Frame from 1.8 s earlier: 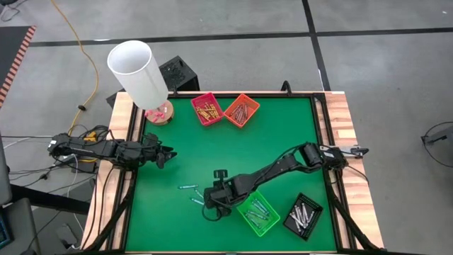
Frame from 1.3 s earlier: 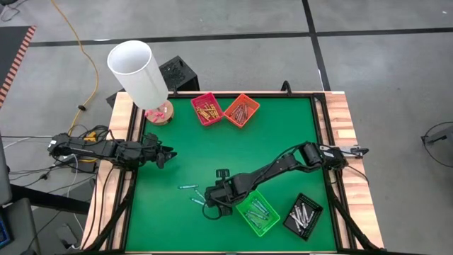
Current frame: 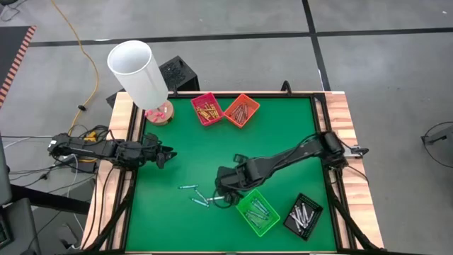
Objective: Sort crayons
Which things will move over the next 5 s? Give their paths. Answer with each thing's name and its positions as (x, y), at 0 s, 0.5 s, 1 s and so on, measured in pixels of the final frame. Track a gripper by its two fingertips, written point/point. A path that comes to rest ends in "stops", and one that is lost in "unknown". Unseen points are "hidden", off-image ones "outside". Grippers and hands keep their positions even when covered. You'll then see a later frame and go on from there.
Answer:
teal crayon: hidden (254, 193) hidden hidden hidden hidden hidden hidden (259, 208) stops
robot's right gripper: (228, 181)/(228, 181) (258, 190)/(258, 190) (262, 207)/(262, 207) (262, 215)/(262, 215) (261, 212)/(261, 212) (261, 211)/(262, 209) (260, 211)/(262, 210) (259, 213)/(262, 210) (247, 216)/(249, 211) (217, 202)/(218, 197) (214, 200)/(214, 194)

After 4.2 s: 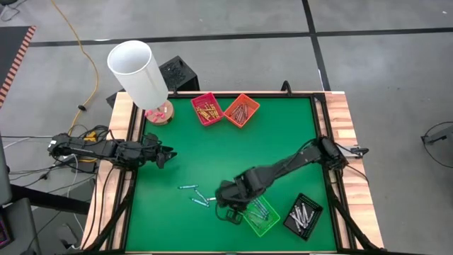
robot's right gripper: (236, 209)/(238, 204) (217, 201)/(217, 196) (214, 200)/(214, 195) (213, 199)/(213, 194) (215, 200)/(215, 195) (218, 197)/(218, 194) (219, 194)/(219, 194) (223, 186)/(223, 186) (255, 193)/(255, 193) (278, 210)/(278, 210) (297, 222)/(297, 222)

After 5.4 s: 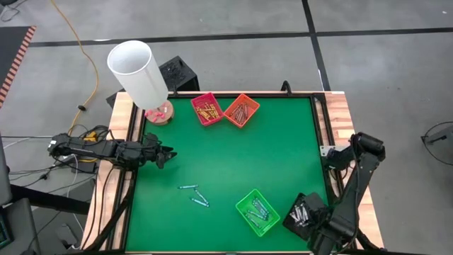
robot's right gripper: (317, 216)/(317, 216) (309, 214)/(309, 214) (304, 215)/(306, 214) (297, 216)/(300, 215) (238, 193)/(240, 191) (203, 182)/(204, 179) (194, 186)/(194, 183) (185, 188)/(185, 185) (188, 188)/(187, 185) stops

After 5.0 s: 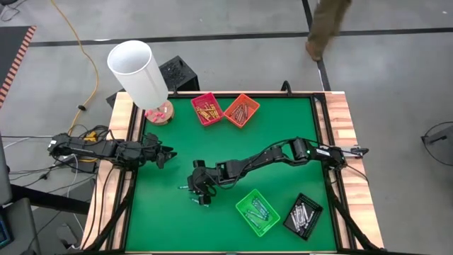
teal crayon: (188, 187) (188, 185) (188, 183) (192, 174) hidden hidden hidden hidden hidden hidden hidden
teal crayon: hidden (186, 200) (176, 199) (163, 197) (154, 196) (149, 196) stops
robot's right gripper: (190, 190)/(189, 183) (191, 189)/(191, 182) (192, 182)/(192, 181) (192, 175)/(192, 175) (201, 165)/(201, 165) (228, 145)/(228, 145) (246, 158)/(246, 158) (266, 193)/(266, 193) (268, 208)/(268, 208) (267, 211)/(267, 211) (267, 212)/(267, 212)

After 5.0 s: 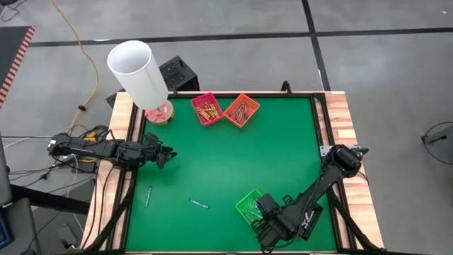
robot's right gripper: (267, 212)/(267, 212) (268, 212)/(268, 212) (267, 212)/(268, 212) (257, 212)/(257, 211) (257, 212)/(259, 210) (249, 215)/(251, 212) (214, 200)/(215, 197) (197, 202)/(197, 199) (197, 204)/(199, 197) (198, 203)/(199, 195) (199, 206)/(201, 198)

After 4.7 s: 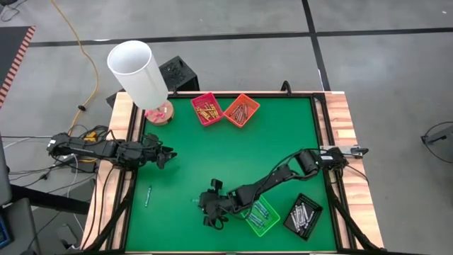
teal crayon: (201, 202) (200, 201) (201, 196) (203, 190) (221, 183) (243, 174) hidden hidden hidden hidden hidden
robot's right gripper: (199, 206)/(201, 198) (200, 204)/(201, 198) (201, 199)/(201, 199) (201, 191)/(201, 191) (213, 174)/(213, 174) (241, 172)/(241, 172) (255, 178)/(255, 178) (264, 195)/(264, 195) (262, 209)/(262, 209) (261, 211)/(262, 210) (263, 210)/(265, 208)

